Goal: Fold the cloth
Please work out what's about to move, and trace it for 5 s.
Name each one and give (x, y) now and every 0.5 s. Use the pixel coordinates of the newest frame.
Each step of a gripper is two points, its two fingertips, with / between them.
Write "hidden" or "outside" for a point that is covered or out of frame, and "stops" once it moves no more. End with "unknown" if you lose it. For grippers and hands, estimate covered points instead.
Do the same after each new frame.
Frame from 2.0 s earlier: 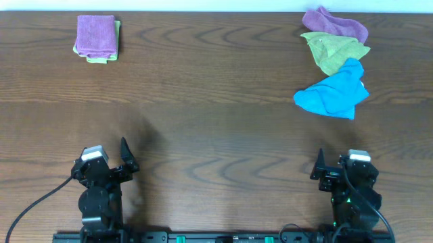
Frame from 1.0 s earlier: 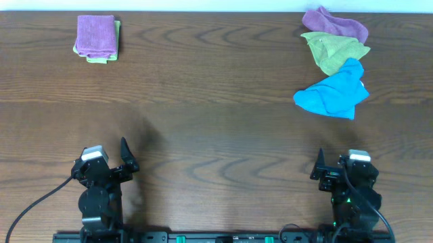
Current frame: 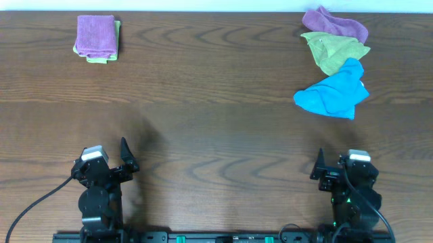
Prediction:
blue cloth: (335, 93) (335, 93) (335, 93) (335, 93) (333, 91) (333, 90) (333, 90) (302, 96) (239, 62) (266, 77) (221, 109)
robot's right gripper: (321, 150)/(359, 154) (326, 124)/(363, 128) (307, 96)/(338, 104) (304, 105)/(332, 110) (311, 112)/(320, 113) (312, 96)/(332, 98) (317, 105)/(317, 105) (294, 66)/(294, 66) (284, 34)/(284, 34) (200, 106)/(219, 87) (243, 116)/(271, 106)

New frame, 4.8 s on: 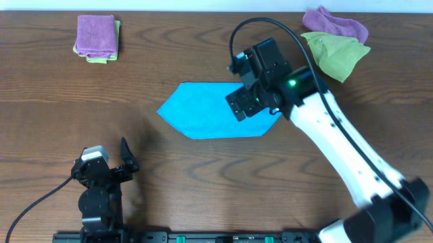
blue cloth: (221, 109) (221, 109) (221, 109) (221, 109) (221, 109) (221, 109) (221, 109) (221, 109) (221, 109) (222, 110) (239, 106)
robot's right gripper: (232, 106)/(261, 89) (265, 113)/(292, 109) (266, 103)/(289, 103) (270, 100)/(290, 102) (274, 102)/(292, 105) (278, 101)/(290, 104) (275, 97)/(284, 99) (272, 98)/(279, 99) (270, 101)/(281, 103) (279, 106)/(284, 107) (284, 109)/(284, 109)

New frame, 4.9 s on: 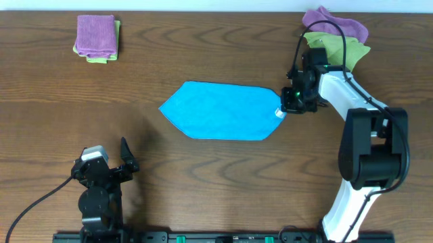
blue cloth: (223, 111) (306, 86) (312, 86) (267, 104) (249, 111) (249, 111) (249, 111) (249, 111) (249, 111) (248, 108) (247, 103)
robot's right gripper: (284, 110)/(284, 110) (324, 42)/(324, 42) (215, 89)/(235, 73) (240, 106)/(262, 92) (261, 108)/(281, 104) (254, 106)/(270, 104) (257, 103)/(273, 101) (260, 104)/(271, 104) (265, 104)/(265, 104) (215, 52)/(233, 46) (233, 94)/(256, 86)

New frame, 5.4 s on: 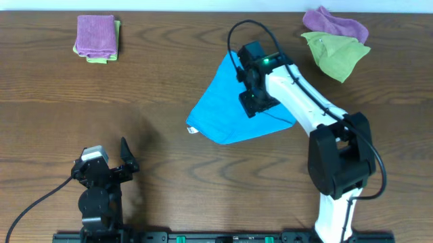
robot's left gripper: (88, 148)/(123, 139) (88, 148)/(123, 139) (88, 148)/(123, 139) (88, 148)/(123, 139) (88, 148)/(123, 139) (88, 148)/(123, 139) (88, 148)/(123, 139) (88, 148)/(123, 139) (99, 145)/(132, 139) (112, 142)/(142, 137) (123, 138)/(152, 138)
robot's right gripper: (250, 113)/(265, 106) (248, 128)/(266, 118) (240, 121)/(256, 112) (242, 120)/(257, 112) (244, 121)/(252, 116) (251, 119)/(251, 119) (246, 153)/(277, 146) (245, 144)/(272, 138) (246, 171)/(275, 157) (245, 191)/(278, 172) (248, 176)/(284, 159)

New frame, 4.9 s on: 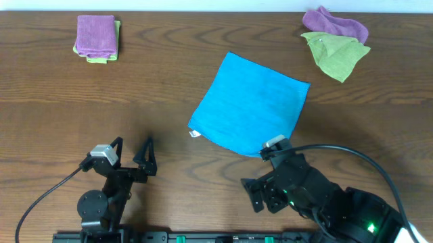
blue cloth: (250, 106) (250, 106) (250, 106) (250, 106) (250, 106) (250, 106) (250, 106) (250, 106) (250, 108) (250, 111) (252, 116)
robot's left gripper: (121, 138)/(150, 138) (133, 112)/(163, 114) (166, 101)/(194, 108) (182, 119)/(208, 128) (179, 125)/(204, 133) (184, 127)/(206, 134) (191, 129)/(203, 133) (180, 121)/(198, 126) (190, 126)/(198, 127) (193, 141)/(194, 141) (206, 150)/(206, 150)
robot's right gripper: (243, 182)/(277, 163) (264, 164)/(302, 154) (274, 164)/(308, 167) (274, 167)/(299, 175) (272, 153)/(291, 160) (270, 161)/(284, 170) (270, 164)/(281, 171) (270, 163)/(282, 170) (275, 155)/(284, 164) (277, 161)/(284, 168) (282, 165)/(285, 168)

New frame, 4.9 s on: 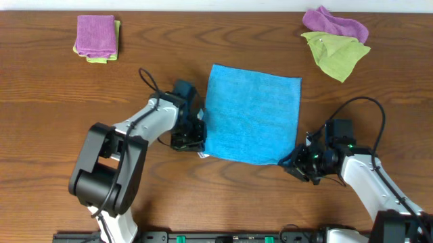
blue cloth: (252, 115) (252, 116) (252, 116) (252, 109) (252, 101) (253, 94) (254, 86) stops
robot's left gripper: (203, 150)/(204, 150) (206, 149)/(206, 149) (206, 148)/(206, 148) (210, 132)/(211, 132) (213, 114)/(213, 114) (207, 78)/(207, 78) (212, 59)/(212, 59) (216, 58)/(217, 58) (211, 56)/(212, 56) (209, 47)/(209, 48) (208, 67)/(208, 67)
robot's right gripper: (280, 164)/(284, 168) (288, 164)/(294, 170) (287, 163)/(291, 167) (289, 153)/(289, 153) (294, 137)/(294, 137) (294, 111)/(294, 111) (300, 89)/(300, 89) (305, 85)/(305, 85) (300, 81)/(300, 81) (299, 73)/(299, 73) (295, 99)/(295, 99)

